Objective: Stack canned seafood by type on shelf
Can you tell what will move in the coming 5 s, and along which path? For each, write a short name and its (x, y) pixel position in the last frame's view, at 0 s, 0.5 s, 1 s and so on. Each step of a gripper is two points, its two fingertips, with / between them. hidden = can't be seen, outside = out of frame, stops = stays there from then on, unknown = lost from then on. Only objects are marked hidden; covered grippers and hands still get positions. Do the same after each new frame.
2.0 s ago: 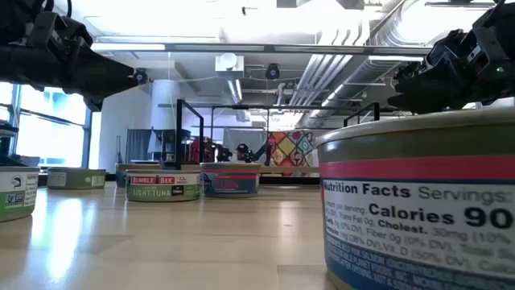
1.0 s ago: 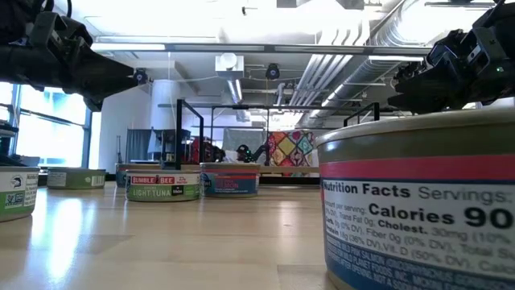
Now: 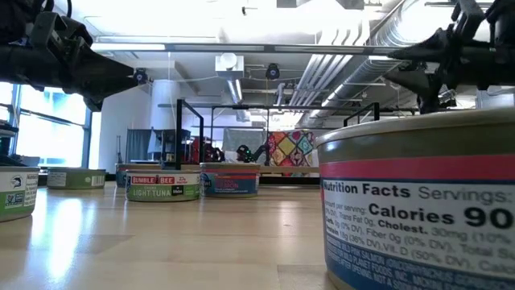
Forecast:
blue and pink salmon can: (230, 180) (230, 180) (230, 180) (230, 180) (230, 180) (233, 180) (247, 181) (267, 181) (276, 182) (286, 182) (286, 182)
robot's left gripper: (137, 83)/(133, 74) (137, 82)/(133, 73) (137, 82)/(133, 73) (137, 82)/(133, 73) (137, 81)/(133, 72) (137, 82)/(134, 73) (137, 86)/(133, 77) (137, 88)/(133, 80) (137, 94)/(133, 85) (136, 83)/(129, 76) (157, 106)/(155, 103)
robot's right gripper: (386, 58)/(381, 75) (378, 3)/(369, 24) (320, 9)/(315, 26) (289, 81)/(287, 94) (244, 144)/(244, 147) (249, 166)/(248, 166) (267, 177)/(263, 182) (291, 168)/(289, 173) (301, 129)/(297, 139) (332, 167)/(327, 174) (303, 188)/(299, 188)

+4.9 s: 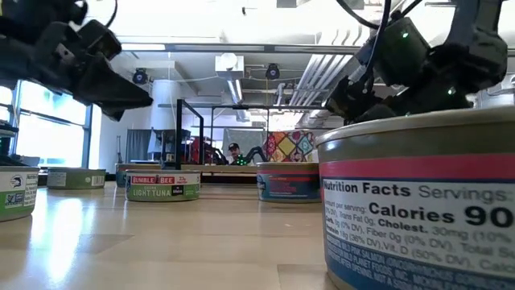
blue and pink salmon can: (290, 182) (272, 182) (256, 182) (254, 181) (244, 171) (252, 177) (255, 180) (255, 179) (237, 149) (227, 147) (221, 154)
robot's left gripper: (151, 102)/(148, 98) (193, 147)/(193, 146) (230, 168)/(230, 168) (241, 161)/(241, 161) (225, 133)/(225, 133) (213, 164)/(213, 164) (236, 181)/(236, 181) (233, 163)/(233, 163) (180, 137)/(180, 137) (164, 116)/(164, 116) (157, 102)/(157, 102)
robot's right gripper: (309, 188)/(305, 190) (286, 185)/(284, 184) (270, 183)/(271, 183) (262, 181)/(269, 180) (264, 182)/(273, 182) (267, 193)/(277, 191) (246, 184)/(258, 179) (244, 188)/(258, 186) (224, 154)/(242, 154) (214, 138)/(232, 141) (211, 159)/(229, 160)

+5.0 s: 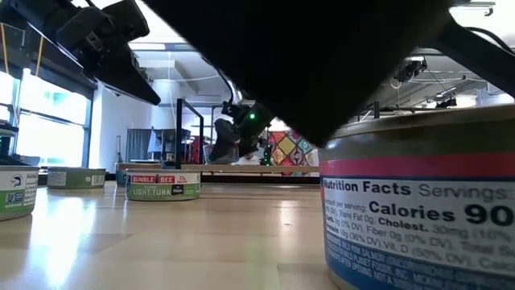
blue and pink salmon can: (221, 154) (228, 155) (238, 155) (240, 155) (238, 149) (236, 146) (234, 147) (229, 147) (236, 155) stops
robot's left gripper: (157, 102)/(157, 102) (157, 103)/(157, 103) (157, 103)/(157, 103) (198, 108)/(198, 108) (206, 128)/(206, 128) (201, 136)/(201, 136) (210, 121)/(210, 121) (217, 116)/(217, 116) stops
robot's right gripper: (211, 159)/(229, 160) (219, 163)/(236, 165) (231, 162)/(246, 164) (241, 167)/(249, 168) (235, 162)/(242, 163) (238, 154)/(246, 156) (235, 152)/(242, 154) (231, 144)/(237, 147) (234, 145)/(241, 146) (229, 132)/(236, 135) (240, 148)/(245, 148)

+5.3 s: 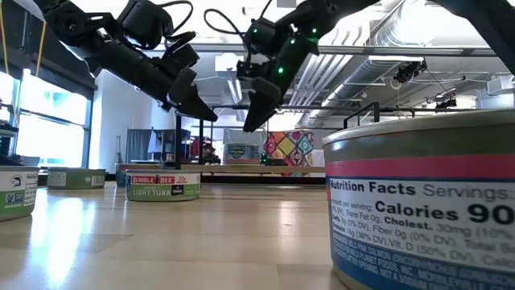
blue and pink salmon can: (241, 154) (241, 154) (241, 154) (240, 153) (238, 153) (233, 152) (235, 148) (244, 140) (250, 136) (250, 140) (241, 146)
robot's left gripper: (215, 119)/(215, 119) (213, 123)/(213, 123) (212, 122)/(212, 122) (212, 122)/(212, 122) (212, 122)/(212, 122) (212, 122)/(212, 122) (212, 122)/(212, 122) (211, 117)/(211, 117) (211, 82)/(211, 82) (207, 65)/(207, 65) (207, 67)/(207, 67)
robot's right gripper: (246, 130)/(251, 131) (257, 147)/(257, 133) (241, 166)/(240, 144) (245, 169)/(241, 146) (249, 172)/(243, 147) (239, 173)/(234, 146) (237, 163)/(236, 147) (248, 141)/(248, 129) (249, 130)/(255, 130) (250, 127)/(257, 138) (245, 132)/(250, 146)

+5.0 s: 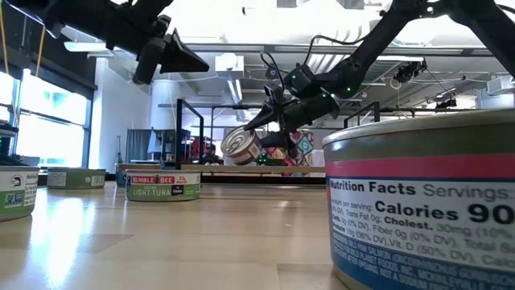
blue and pink salmon can: (241, 146) (243, 146) (246, 147) (252, 150) (253, 153) (253, 155) (253, 155) (247, 155) (237, 155) (232, 155) (225, 156)
robot's left gripper: (207, 67)/(207, 67) (207, 68)/(207, 68) (207, 68)/(207, 68) (207, 69)/(207, 69) (207, 69)/(207, 69) (207, 69)/(207, 69) (201, 67)/(201, 67) (200, 69)/(200, 69) (199, 69)/(199, 69) (200, 71)/(200, 71) (196, 76)/(196, 76)
robot's right gripper: (245, 132)/(250, 146) (247, 135)/(253, 149) (250, 135)/(256, 150) (252, 134)/(261, 157) (254, 134)/(264, 157) (262, 129)/(273, 145) (272, 146)/(278, 144) (263, 150)/(268, 151) (244, 145)/(252, 147) (235, 145)/(242, 147) (224, 152)/(232, 152)

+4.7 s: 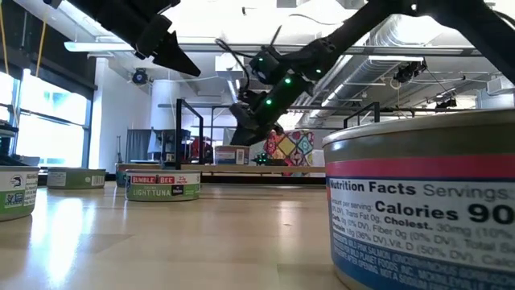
blue and pink salmon can: (232, 155) (221, 156) stops
green Bumble Bee tuna can: (163, 185) (163, 185) (163, 185) (163, 185) (163, 185) (163, 185) (177, 186) (214, 188) (216, 188) stops
robot's left gripper: (198, 73)/(198, 73) (196, 76)/(196, 76) (194, 79)/(194, 79) (194, 77)/(194, 77) (176, 79)/(176, 79) (168, 77)/(168, 77) (169, 115)/(169, 115) (218, 156)/(218, 156) (226, 178)/(226, 178) (220, 166)/(220, 166) (222, 177)/(222, 177)
robot's right gripper: (232, 148)/(240, 149) (220, 153)/(228, 153) (226, 150)/(234, 150) (222, 135)/(229, 135) (223, 120)/(228, 119) (201, 143)/(203, 143) (197, 177)/(204, 177) (234, 189)/(239, 189) (235, 176)/(237, 175) (236, 158)/(235, 157) (242, 183)/(231, 166)

